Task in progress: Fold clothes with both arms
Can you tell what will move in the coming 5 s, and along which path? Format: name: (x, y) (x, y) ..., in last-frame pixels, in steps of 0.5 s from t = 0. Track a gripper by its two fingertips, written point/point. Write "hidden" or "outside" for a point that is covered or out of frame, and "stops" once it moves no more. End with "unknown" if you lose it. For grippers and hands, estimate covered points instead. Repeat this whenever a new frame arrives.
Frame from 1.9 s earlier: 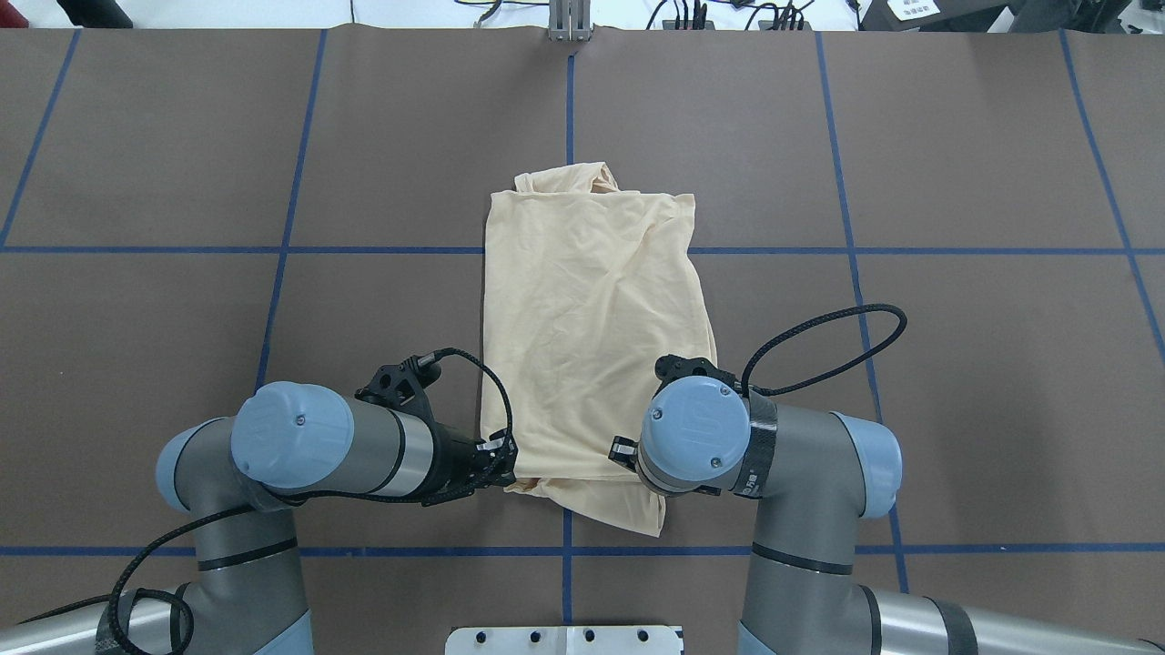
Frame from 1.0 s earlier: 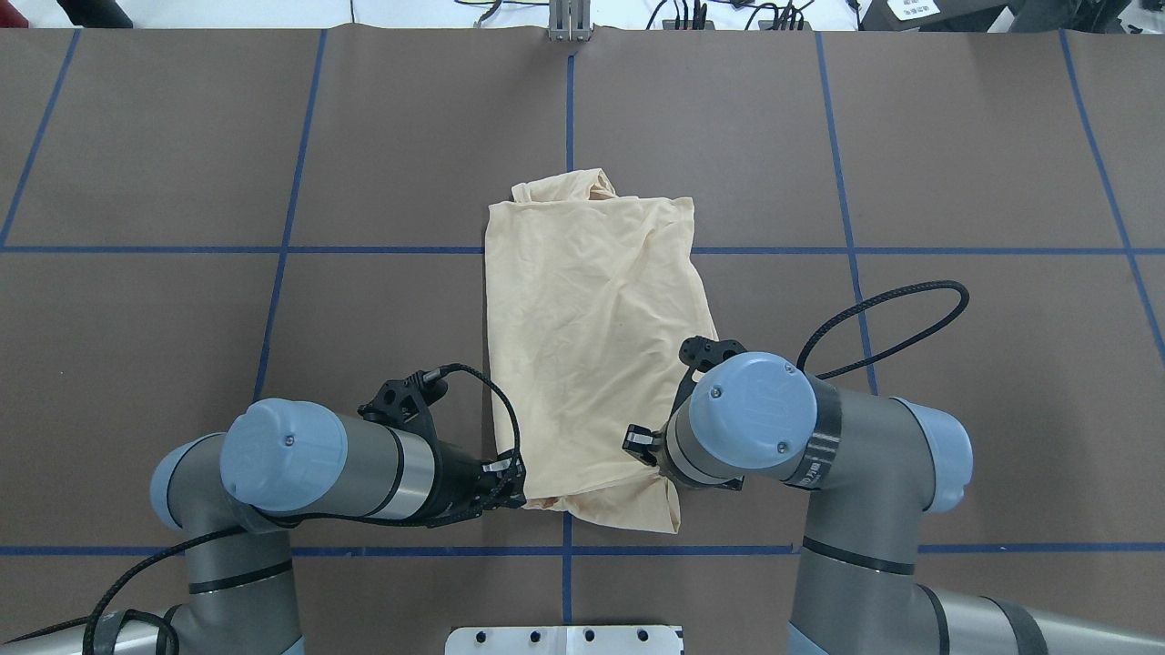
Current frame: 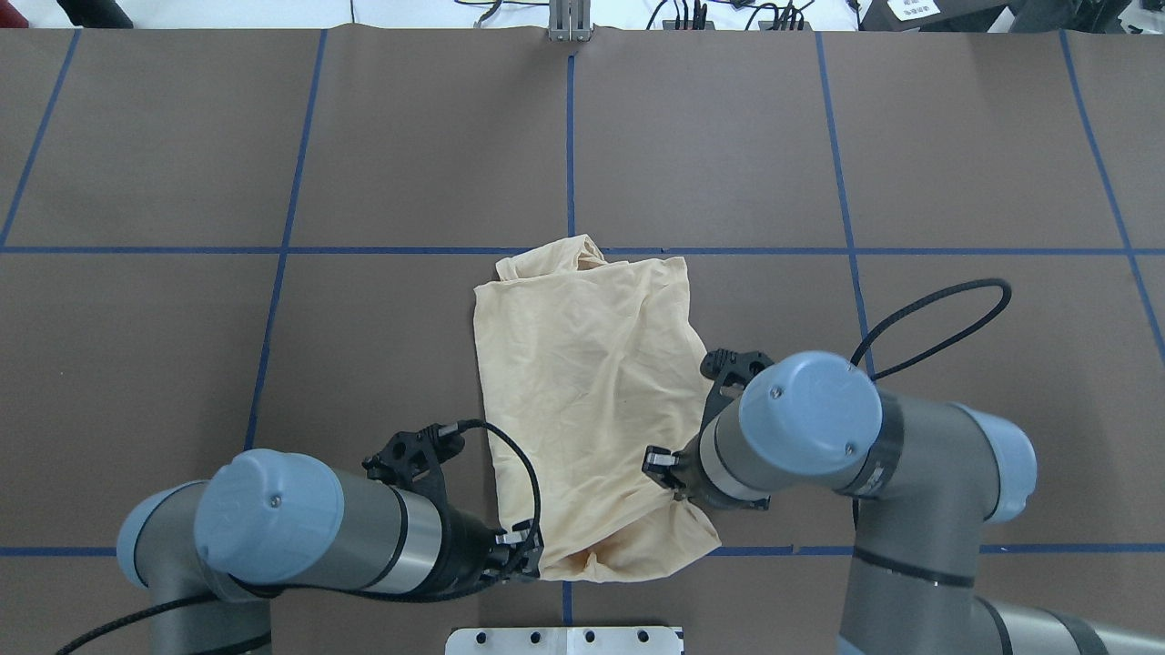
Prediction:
cream garment: (590, 411) (593, 359) (590, 330) (586, 317) (586, 315) (586, 314) stops
robot's left gripper: (533, 571)/(534, 570) (506, 427)/(508, 426) (493, 284)/(495, 283) (480, 274)/(481, 274) (476, 276)/(477, 276) (481, 277)/(483, 276) (424, 257)/(475, 231) (373, 241)/(434, 210) (352, 239)/(416, 211) stops
robot's right gripper: (680, 496)/(684, 498) (665, 352)/(669, 354) (631, 250)/(635, 251) (625, 233)/(628, 234) (627, 232)/(630, 233) (611, 225)/(628, 231) (604, 192)/(662, 212) (561, 257)/(627, 271) (554, 316)/(618, 312) (545, 284)/(608, 275) (530, 224)/(592, 216)

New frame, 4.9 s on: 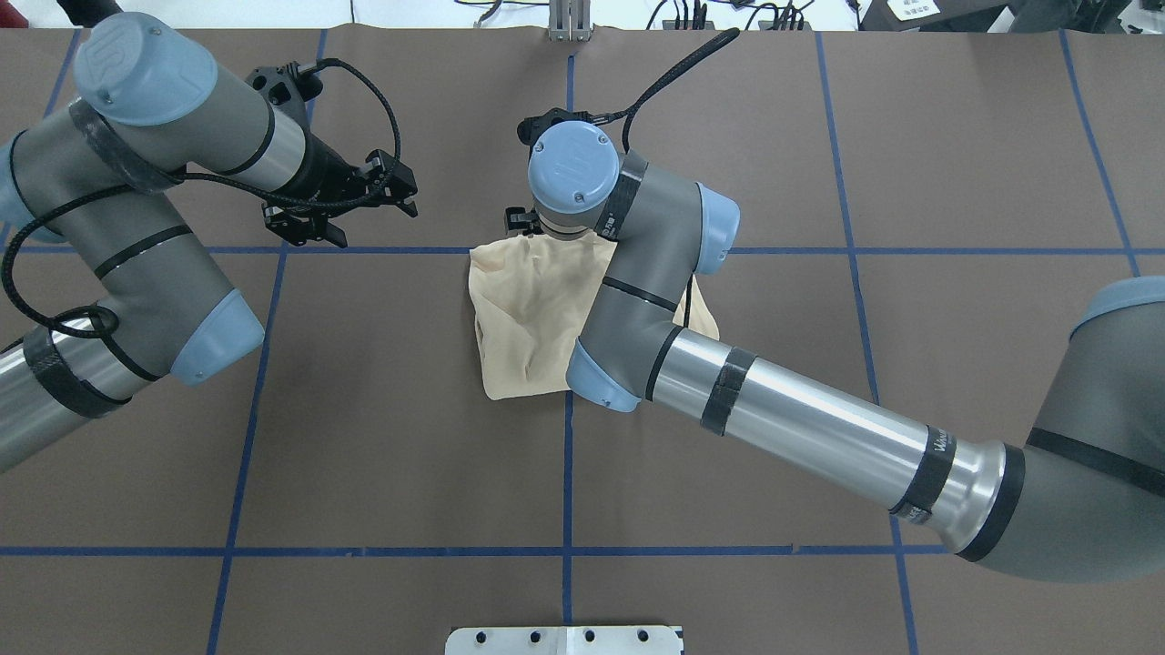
robot's left gripper: (347, 239)/(412, 212) (336, 228)/(400, 200) (264, 200)/(332, 181) (91, 153)/(165, 146) outside outside outside outside outside outside outside
robot's right gripper: (533, 233)/(595, 225) (526, 201)/(589, 194) (588, 174)/(655, 166) (774, 142)/(844, 130) (1009, 151)/(1078, 128) outside outside outside outside outside outside

